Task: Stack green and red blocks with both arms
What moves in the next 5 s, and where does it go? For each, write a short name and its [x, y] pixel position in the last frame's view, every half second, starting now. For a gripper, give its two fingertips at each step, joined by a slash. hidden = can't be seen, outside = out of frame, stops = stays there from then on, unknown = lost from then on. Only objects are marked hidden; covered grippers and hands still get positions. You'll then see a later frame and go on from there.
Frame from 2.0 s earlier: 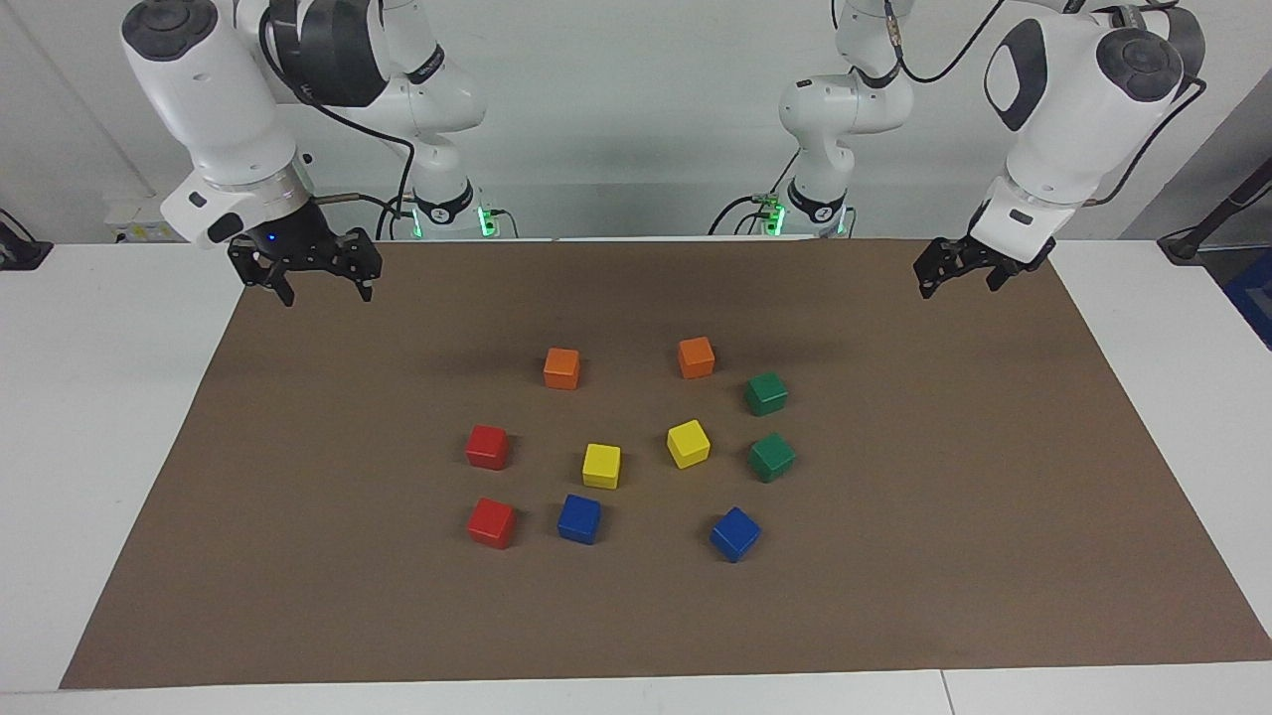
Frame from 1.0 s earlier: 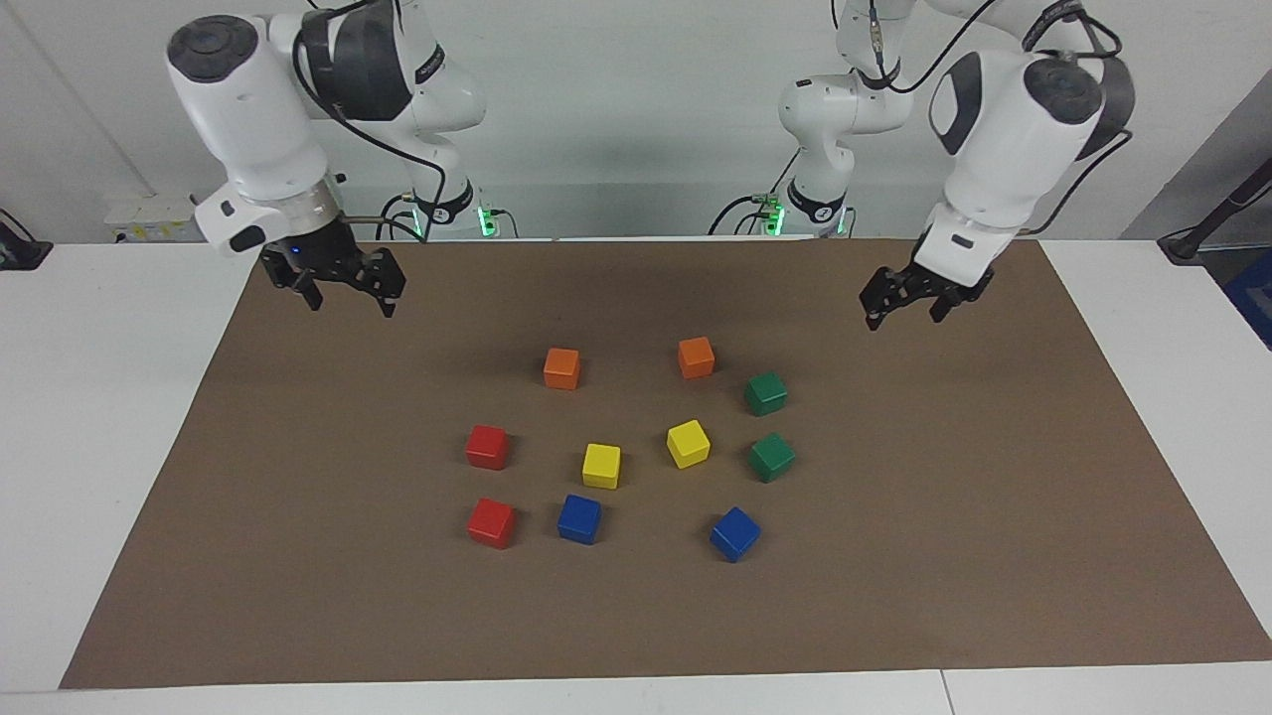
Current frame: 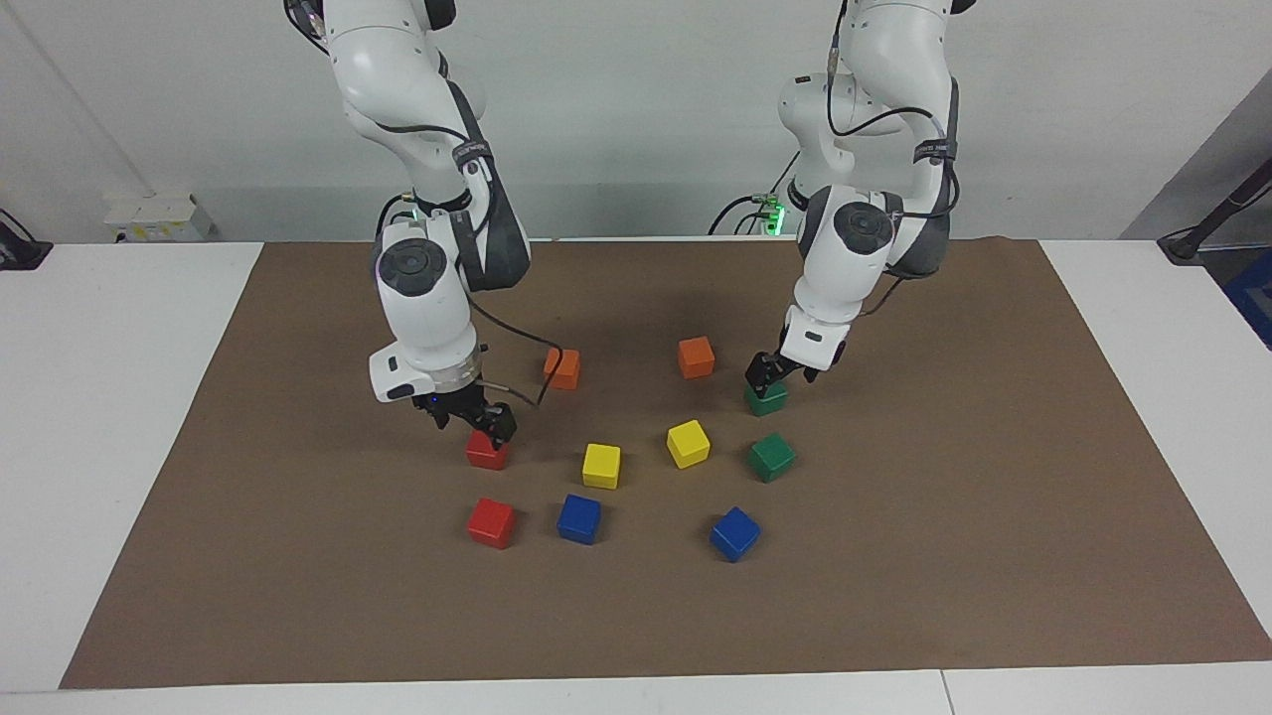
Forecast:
red block: [487, 447] [485, 449] [488, 451] [421, 447] [356, 448] stops
green block: [765, 393] [765, 395] [852, 388] [951, 412] [940, 426] stops
green block: [771, 457] [771, 457] [771, 457] [771, 457] [771, 457] [771, 457] [771, 457] [771, 457] [773, 458] [779, 456] [857, 434]
robot's left gripper: [758, 400]/[802, 384] [741, 414]/[782, 400] [839, 400]/[868, 393] [941, 420]/[971, 417] [920, 439]/[949, 437] [923, 438]/[972, 433] [822, 458]/[868, 433] [778, 488]/[819, 459] [755, 479]/[795, 451] [766, 470]/[790, 454] [880, 430]/[910, 417]
robot's right gripper: [452, 431]/[501, 451] [466, 442]/[511, 461] [480, 448]/[507, 459] [415, 448]/[447, 452] [323, 449]/[357, 449] [334, 461]/[367, 460] [326, 459]/[382, 456] [347, 445]/[410, 446] [448, 486]/[506, 503] [460, 519]/[516, 538] [470, 533]/[514, 549]

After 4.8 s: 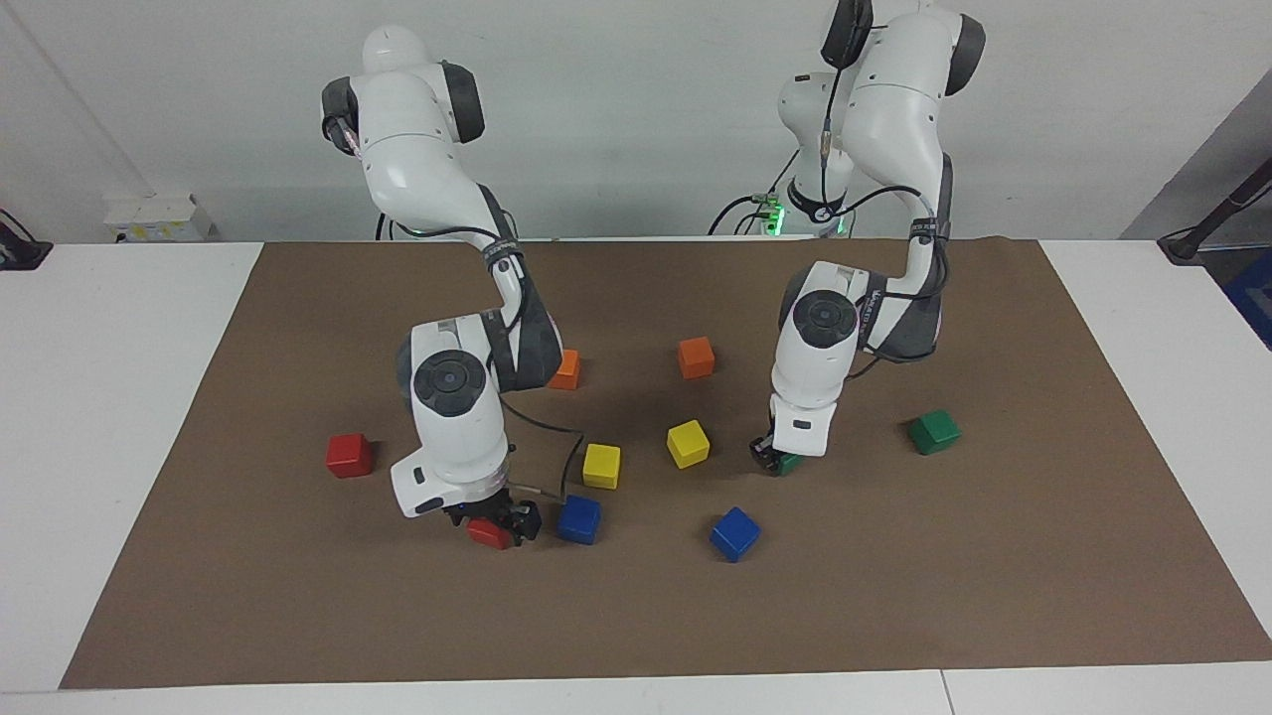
red block: [489, 526] [491, 526] [487, 523] [415, 489] [340, 442] [334, 441] [336, 445] stops
green block: [783, 455] [946, 410] stops
robot's left gripper: [811, 456]/[838, 440] [933, 418]/[964, 410] [936, 427]/[966, 421] [939, 427]/[969, 421] [936, 428]/[965, 421] [928, 425]/[978, 413] [956, 366]/[1011, 352] [934, 315]/[994, 302] [932, 316]/[988, 305] [921, 312]/[979, 303] [924, 299]/[983, 289]
robot's right gripper: [463, 529]/[518, 547] [477, 536]/[510, 548] [474, 535]/[507, 547] [382, 490]/[420, 497] [310, 445]/[347, 447] [314, 454]/[350, 456] [320, 461]/[355, 462] [318, 458]/[362, 460] [300, 441]/[361, 443] [295, 335]/[365, 332] [295, 274]/[365, 271]

